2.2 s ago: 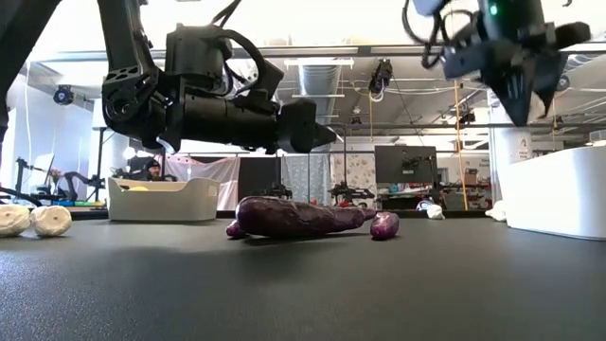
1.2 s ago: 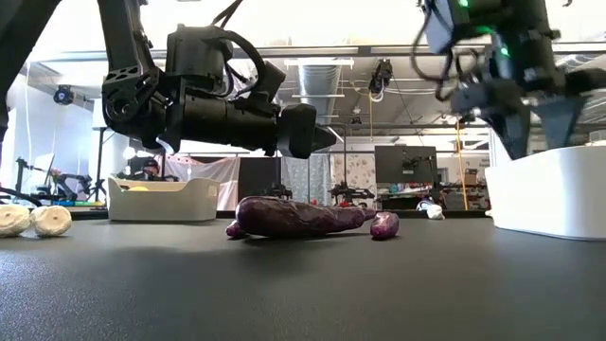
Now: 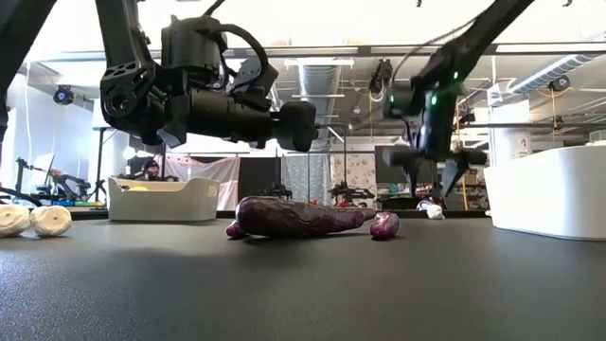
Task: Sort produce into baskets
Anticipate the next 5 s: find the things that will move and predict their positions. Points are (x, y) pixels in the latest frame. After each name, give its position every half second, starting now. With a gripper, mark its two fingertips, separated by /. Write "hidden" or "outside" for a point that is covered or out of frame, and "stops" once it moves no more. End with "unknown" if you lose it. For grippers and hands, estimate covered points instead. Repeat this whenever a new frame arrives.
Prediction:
white garlic bulb: (435, 212) (436, 211) (438, 209) (442, 179) hidden hidden hidden hidden hidden hidden hidden
pale ginger piece: (499, 211) (499, 211) (499, 211) (499, 211) (499, 211) (499, 211) (499, 211) (499, 211) (499, 211) (496, 212) (486, 205)
right gripper: (413, 197)/(445, 196) (420, 203)/(444, 200) (428, 208)/(443, 205) (431, 185)/(444, 180) (461, 169)/(475, 165) (510, 171)/(526, 168) (533, 165)/(551, 162) (467, 141)/(494, 135) (488, 185)/(514, 179) (492, 211)/(517, 207) (486, 206)/(502, 203)

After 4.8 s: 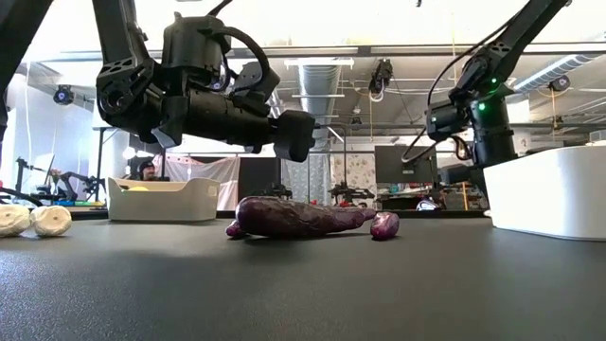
pale ginger piece: (497, 211) (470, 196) (452, 147) (547, 142) hidden hidden hidden hidden hidden hidden hidden
left gripper: (315, 142)/(311, 143) (315, 142)/(311, 143) (315, 142)/(311, 143) (315, 142)/(311, 143) (315, 142)/(311, 143) (315, 142)/(311, 143) (322, 131)/(315, 132) (362, 51)/(324, 59) outside outside (394, 82)/(356, 88)
right gripper: (495, 212)/(509, 209) (472, 197)/(491, 193) (447, 146)/(462, 142) (564, 142)/(578, 136) (576, 151)/(592, 146) (562, 163)/(580, 161) (530, 98)/(541, 93) (506, 75)/(512, 76) (504, 63)/(510, 64) (505, 72)/(510, 75) (476, 82)/(479, 89)

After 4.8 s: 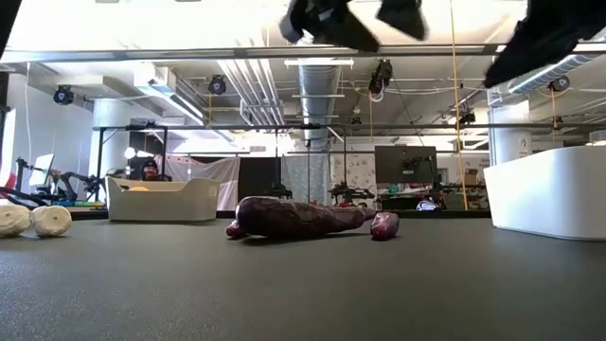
large purple eggplant: (299, 218) (299, 218) (300, 218) (312, 211) (320, 206) hidden hidden hidden hidden hidden hidden
small slim dark eggplant: (241, 228) (241, 228) (224, 226) (213, 225) stops
left gripper: (424, 39)/(378, 50) (350, 147)/(324, 144) (297, 231)/(282, 220) (305, 235)/(292, 224) (314, 230)/(303, 220) outside outside outside outside outside (158, 103)/(150, 100)
right gripper: (484, 82)/(488, 87) (464, 81)/(467, 92) (452, 83)/(455, 98) (455, 89)/(458, 105) (456, 94)/(459, 109) stops

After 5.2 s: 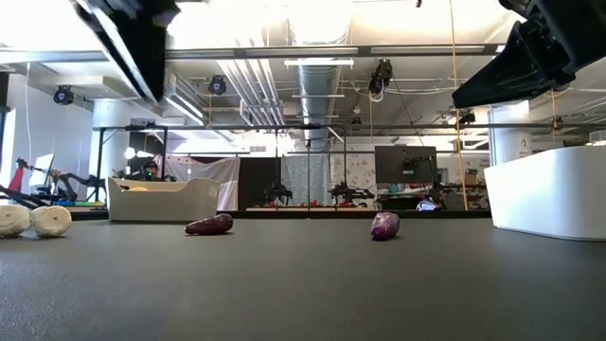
small slim dark eggplant: (210, 225) (193, 220) (185, 222) (187, 222) (182, 221) (176, 219) (167, 218) (164, 218) (170, 218) (175, 217) (185, 217)
left gripper: (158, 103)/(150, 100) (232, 230)/(216, 220) (245, 211)/(225, 201) (215, 201)/(196, 196) (209, 223)/(190, 217) (200, 225)/(183, 218) (175, 211)/(158, 207) (164, 207)/(149, 205) (176, 219)/(164, 218) (186, 224)/(173, 223) (196, 224)/(185, 223)
right gripper: (452, 95)/(455, 107) (454, 104)/(459, 116) (458, 113)/(462, 123) stops

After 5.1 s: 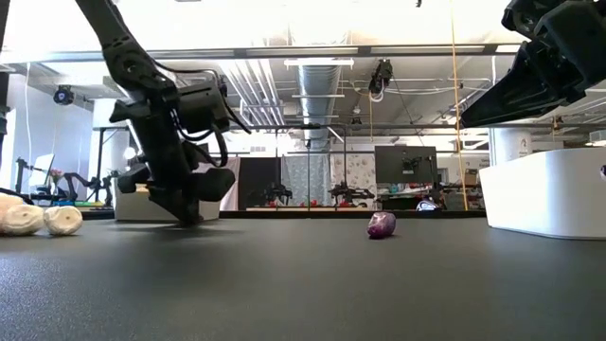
small slim dark eggplant: (187, 217) (219, 165) hidden hidden hidden hidden hidden hidden hidden hidden hidden
left gripper: (198, 224)/(187, 224) (217, 167)/(205, 165) outside outside outside outside outside (320, 158)/(290, 156) (377, 192)/(345, 187) (394, 212)/(361, 206) (397, 225)/(364, 219)
right gripper: (460, 117)/(464, 127) (465, 126)/(469, 136) stops

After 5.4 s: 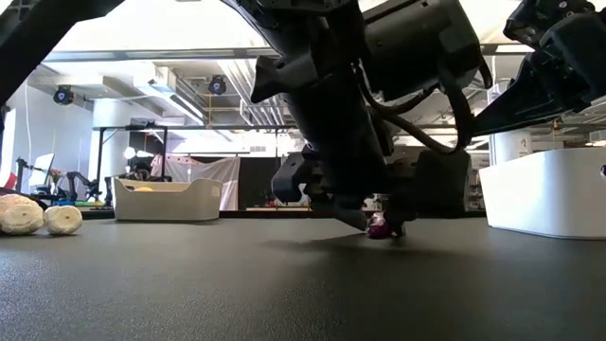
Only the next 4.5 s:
small round purple eggplant: (382, 224) (331, 172) (286, 92) hidden hidden hidden hidden hidden hidden hidden
left gripper: (400, 236)/(366, 230) (343, 191)/(325, 178) (301, 113)/(286, 105) outside outside outside (179, 38)/(172, 39) (280, 65)/(271, 70) (361, 110)/(350, 115) (374, 136)/(364, 139)
right gripper: (465, 127)/(469, 136) (465, 128)/(469, 137) (465, 129)/(469, 138) (465, 130)/(469, 139) (465, 130)/(469, 139) (465, 130)/(469, 139) (465, 130)/(469, 139) (465, 130)/(469, 139) (452, 116)/(457, 127) (439, 101)/(446, 116)

